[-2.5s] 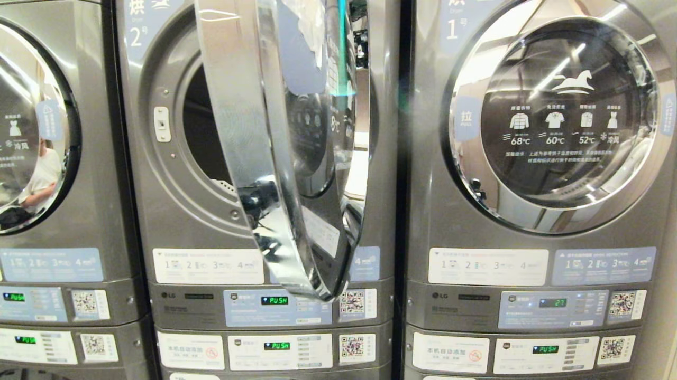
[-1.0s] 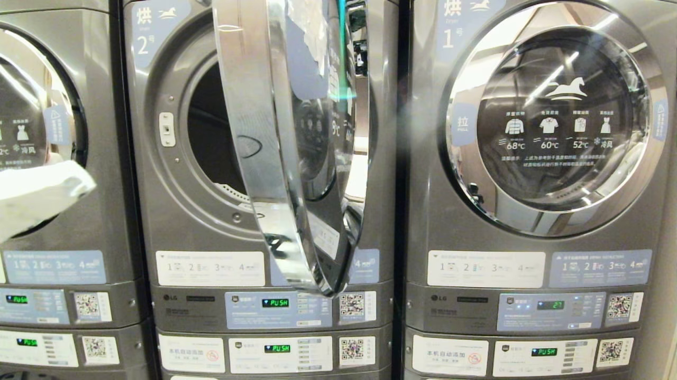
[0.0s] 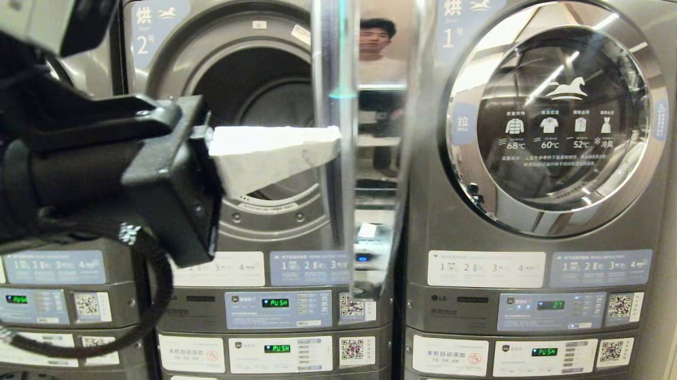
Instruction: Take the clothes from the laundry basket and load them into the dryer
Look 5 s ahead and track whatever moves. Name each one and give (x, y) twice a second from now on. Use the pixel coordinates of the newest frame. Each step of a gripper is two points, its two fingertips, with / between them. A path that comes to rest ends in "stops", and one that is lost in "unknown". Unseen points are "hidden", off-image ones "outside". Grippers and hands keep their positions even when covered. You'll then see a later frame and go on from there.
round dryer door with glass window: (365, 108) (489, 105) (522, 103) stops
left gripper: (340, 145)/(337, 131) (487, 125)/(486, 115) (536, 105)/(533, 97) (437, 112)/(433, 104) (181, 182)/(177, 175) (123, 305)/(118, 298) outside outside outside outside outside

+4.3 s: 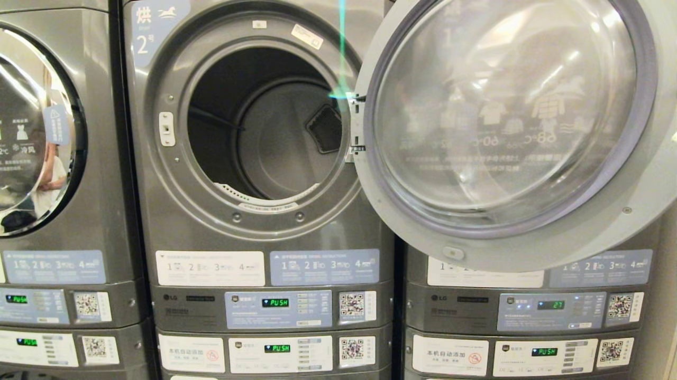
right gripper: outside (646, 153)/(652, 145) (640, 148)/(646, 139) (645, 252)/(651, 244) (653, 358)/(658, 350) outside outside outside outside outside outside

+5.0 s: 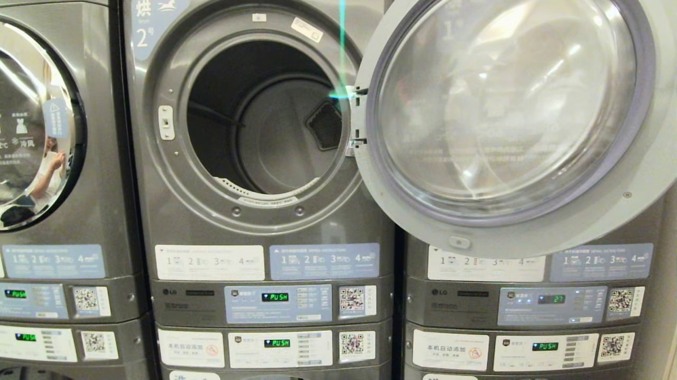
round dryer door with glass window: (523, 93) (523, 89) (523, 84) (523, 79) (523, 72) (524, 63) (524, 49) (525, 30) (526, 13) (527, 4) (529, 0)

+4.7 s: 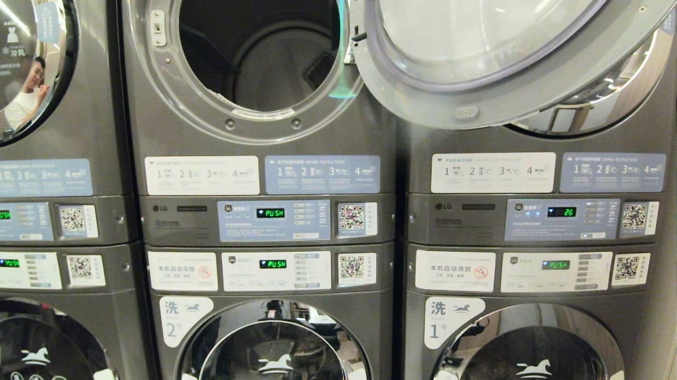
round dryer door with glass window: (528, 0) (529, 0) (531, 0) (538, 0) (547, 0) (555, 0) hidden hidden hidden hidden hidden

